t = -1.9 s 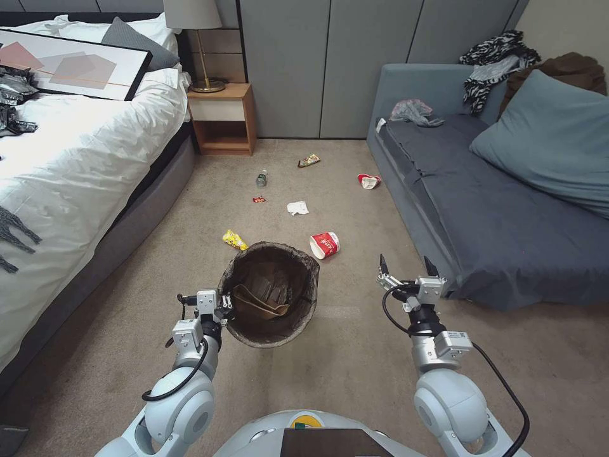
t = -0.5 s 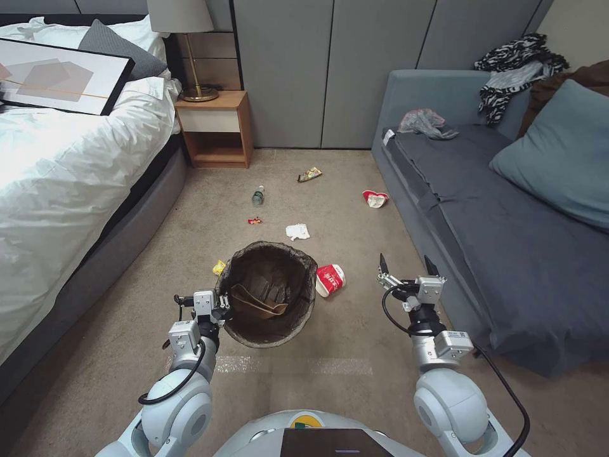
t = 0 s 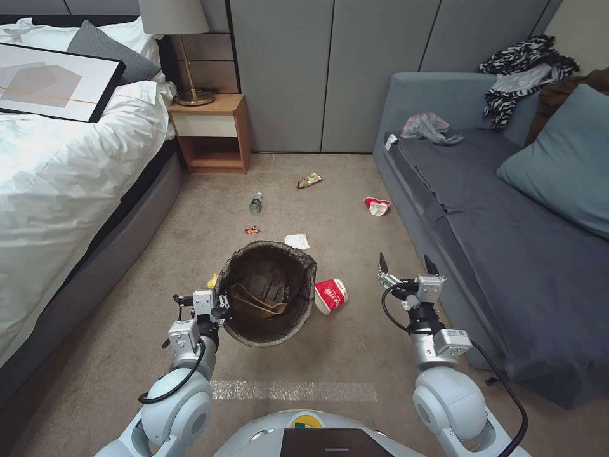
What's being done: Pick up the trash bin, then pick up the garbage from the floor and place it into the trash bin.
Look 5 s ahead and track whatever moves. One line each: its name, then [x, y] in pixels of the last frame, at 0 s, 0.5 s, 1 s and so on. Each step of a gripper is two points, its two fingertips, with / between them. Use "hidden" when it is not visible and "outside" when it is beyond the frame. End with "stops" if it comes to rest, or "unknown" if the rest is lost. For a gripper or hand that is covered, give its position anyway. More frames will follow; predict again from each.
trash bin with dark liner: [266, 293] [265, 292] [265, 292] [263, 292] [261, 290] [261, 288] [261, 286] stops
red and white paper bowl: [330, 296] [332, 320] [333, 321] [333, 322] [333, 322] [333, 322] [333, 322] [333, 322] [333, 322] [332, 321] [330, 317]
crumpled white tissue: [297, 242] [296, 256] [297, 257] [297, 257] [297, 257] hidden hidden hidden hidden hidden hidden
robot's left gripper: [227, 283]/[227, 283] [226, 282]/[226, 282] [226, 282]/[226, 282] [224, 281]/[224, 281] [222, 280]/[222, 280] [222, 279]/[222, 279] [221, 276]/[221, 276] stops
robot's right gripper: [424, 256]/[382, 254] [424, 255]/[382, 253] [419, 256]/[378, 255] [387, 265]/[355, 267] [372, 276]/[344, 275] [365, 287]/[338, 287] [365, 296]/[339, 294] [364, 311]/[339, 309] [354, 318]/[329, 316] [351, 318]/[327, 317] [342, 312]/[333, 312]

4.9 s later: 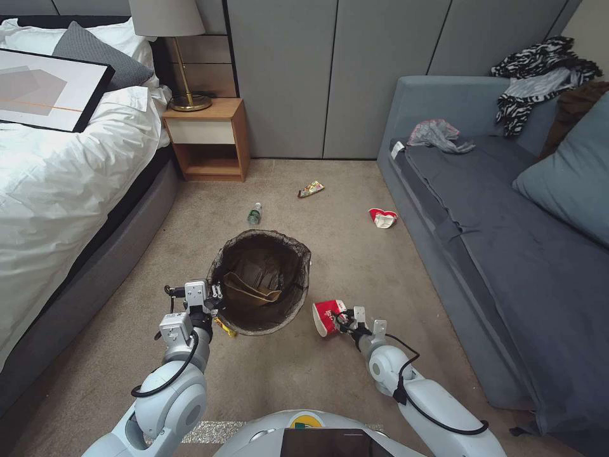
trash bin with dark liner: [260, 282] [260, 283] [261, 284] [264, 286] [269, 293] [276, 305] [279, 310] [277, 308] [277, 305] [278, 302] [275, 300]
red and white paper bowl: [330, 318] [329, 315] [337, 296] [345, 269] [346, 225] [321, 210] [295, 228] [275, 273] [276, 291] [277, 309] [283, 303]
robot's left gripper: [218, 272]/[219, 272] [219, 272]/[219, 272] [220, 273]/[220, 273] [224, 275]/[224, 275] [229, 281]/[229, 281] [237, 293]/[237, 293] [239, 297]/[239, 297] [239, 294]/[239, 294] [239, 292]/[239, 292] stops
robot's right gripper: [344, 313]/[332, 313] [338, 311]/[331, 311] [343, 301]/[337, 301] [356, 266]/[349, 265] [364, 216]/[355, 216] [349, 190]/[341, 193] [316, 222]/[308, 227] [290, 267]/[283, 274] [283, 274]/[276, 280] [288, 271]/[271, 286] [299, 260]/[269, 284]

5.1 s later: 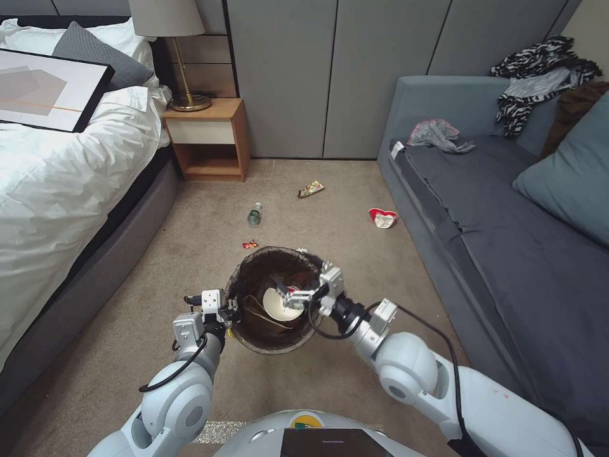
trash bin with dark liner: [275, 300] [270, 298] [266, 296] [263, 296] [260, 297] [258, 297] [257, 297] [256, 297] [253, 296] [250, 295] [247, 296]
red and white paper bowl: [285, 302] [280, 299] [276, 296] [272, 295] [269, 297] [267, 297] [266, 297] [264, 296] [261, 295] [258, 294] [256, 296]
crumpled white tissue: [297, 257] [297, 257] [297, 257] [297, 257] [296, 258] [296, 265] [297, 277] [298, 290] [298, 305] [299, 319] [299, 321]
robot's left gripper: [237, 289]/[237, 289] [231, 289]/[231, 289] [229, 287]/[229, 287] [224, 287]/[224, 287] [221, 287]/[222, 287] [219, 288]/[219, 288] [218, 290]/[218, 290] [215, 289]/[215, 289] [213, 288]/[213, 288] [209, 288]/[210, 288] [207, 290]/[207, 290]
robot's right gripper: [303, 253]/[272, 277] [369, 207]/[333, 214] [428, 230]/[388, 228] [433, 252]/[393, 247] [431, 256]/[391, 250] [430, 255]/[390, 250] [429, 255]/[390, 249] [429, 255]/[390, 249] [429, 254]/[390, 248] [430, 253]/[391, 246] [418, 251]/[380, 248]

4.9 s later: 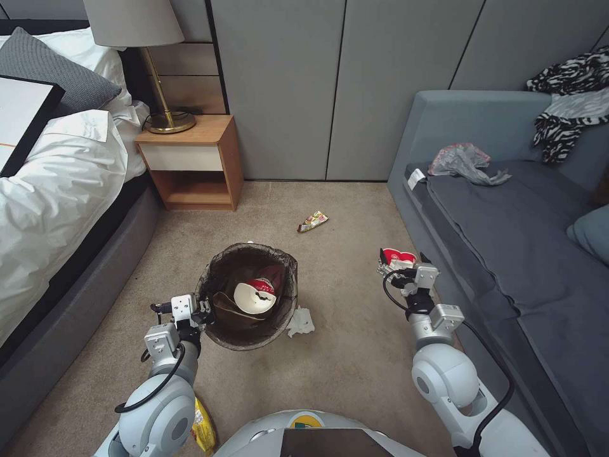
robot's right gripper: [421, 253]/[382, 248] [388, 259]/[356, 263] [361, 262]/[334, 270] [350, 275]/[326, 285] [339, 285]/[315, 297] [321, 293]/[298, 307] [310, 302]/[287, 317] [301, 307]/[278, 321] [304, 313]/[282, 328] [305, 316]/[284, 330] [297, 319]/[289, 325]

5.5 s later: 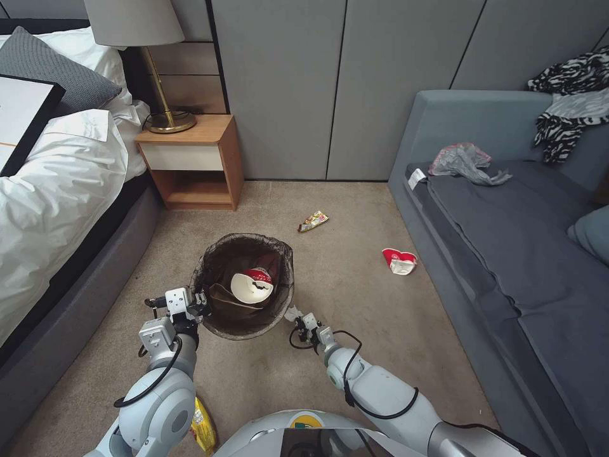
trash bin with dark liner: [243, 287] [251, 292] [259, 299] [264, 307] [271, 310] [272, 306] [272, 302] [272, 301] [272, 301] stops
red and white paper bowl: [253, 285] [260, 291] [267, 299] [271, 308] [278, 312] [279, 308] [279, 304] [279, 303] stops
crumpled white tissue: [294, 315] [315, 265] [337, 210] [333, 182] [287, 221] [270, 268] [263, 277] [266, 306] [269, 320] stops
robot's left gripper: [201, 282]/[201, 282] [209, 285]/[209, 285] [217, 289]/[217, 289] [218, 291]/[218, 291] [230, 297]/[230, 297] [233, 293]/[233, 293] [232, 291]/[232, 291] [232, 289]/[232, 289] stops
robot's right gripper: [294, 320]/[293, 320] [304, 284]/[304, 284] [351, 213]/[351, 213] [359, 202]/[359, 202] [312, 207]/[312, 207] [280, 279]/[280, 279] [273, 283]/[270, 286] [276, 278]/[256, 299] [283, 274]/[253, 305] [305, 238]/[272, 261] [437, 225]/[395, 222]

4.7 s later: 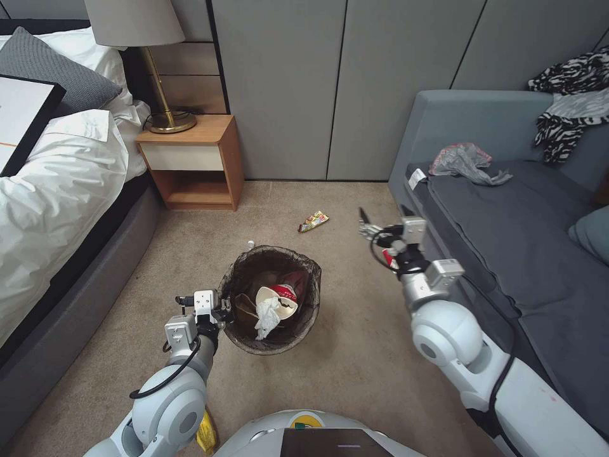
robot's right gripper: [378, 204]/[339, 210] [448, 250]/[404, 244] [444, 276]/[401, 268] [444, 275]/[401, 267] [442, 275]/[399, 266] [443, 273]/[399, 264] [433, 280]/[393, 269] [419, 301]/[386, 285] [415, 323]/[385, 304] [420, 328]/[391, 308] [419, 336]/[392, 314]

